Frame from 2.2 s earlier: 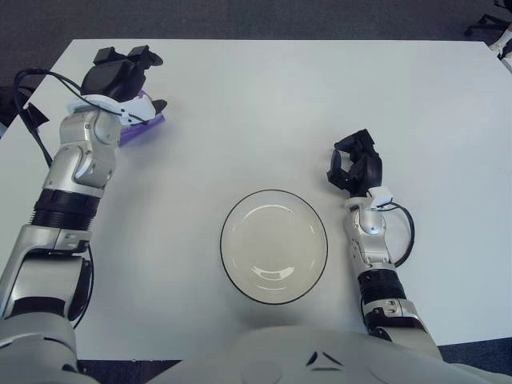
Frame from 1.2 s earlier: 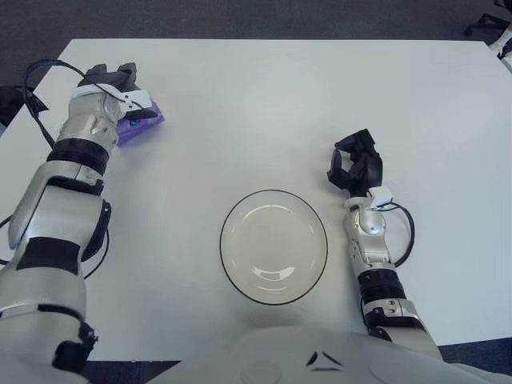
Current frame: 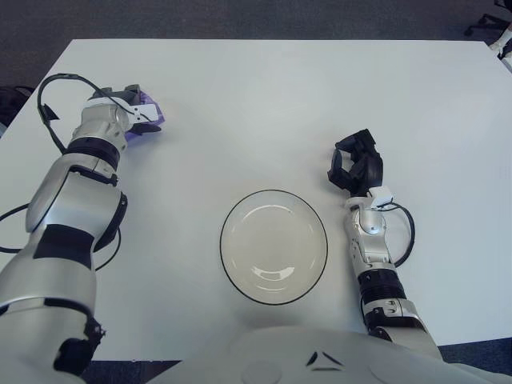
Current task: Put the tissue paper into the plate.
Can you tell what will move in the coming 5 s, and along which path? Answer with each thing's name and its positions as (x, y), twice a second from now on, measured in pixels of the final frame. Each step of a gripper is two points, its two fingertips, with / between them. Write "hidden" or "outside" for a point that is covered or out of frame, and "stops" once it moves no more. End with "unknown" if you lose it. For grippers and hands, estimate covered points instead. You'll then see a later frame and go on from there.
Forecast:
purple tissue pack: (130, 115) (130, 115) (130, 117) (129, 119) (129, 121) (128, 121) (128, 115) (142, 106) (155, 99) (175, 81) (206, 91)
left gripper: (162, 130)/(139, 94) (162, 131)/(140, 96) (163, 133)/(138, 96) (159, 137)/(140, 97) (155, 141)/(142, 98) (155, 135)/(141, 98) (152, 121)/(130, 90) (159, 111)/(135, 83) (171, 107)/(148, 74) (188, 100)/(171, 52) (216, 117)/(214, 62)

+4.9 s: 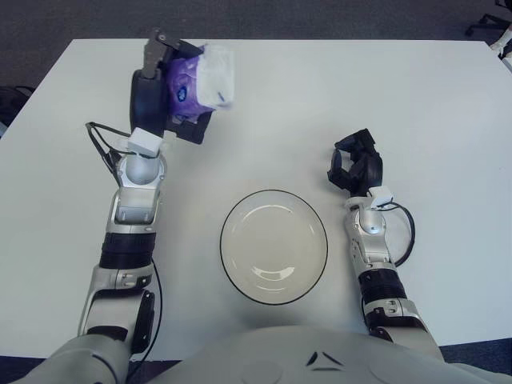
purple tissue pack: (200, 83) (232, 124) (268, 175) (269, 205) (266, 222) (273, 229) (293, 254) (287, 263) stops
left gripper: (211, 108)/(204, 53) (234, 151)/(252, 101) (255, 201)/(291, 158) (252, 224)/(297, 197) (246, 235)/(294, 222) (261, 252)/(311, 215) (233, 255)/(299, 184) (229, 259)/(298, 178) (237, 219)/(286, 159) (247, 169)/(270, 134) (230, 161)/(242, 136)

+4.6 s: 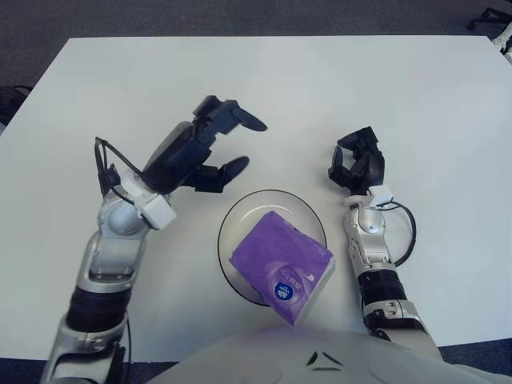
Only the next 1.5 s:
left gripper: (249, 159)/(266, 129) (225, 162)/(235, 137) (201, 164)/(204, 146) (186, 166)/(186, 151)

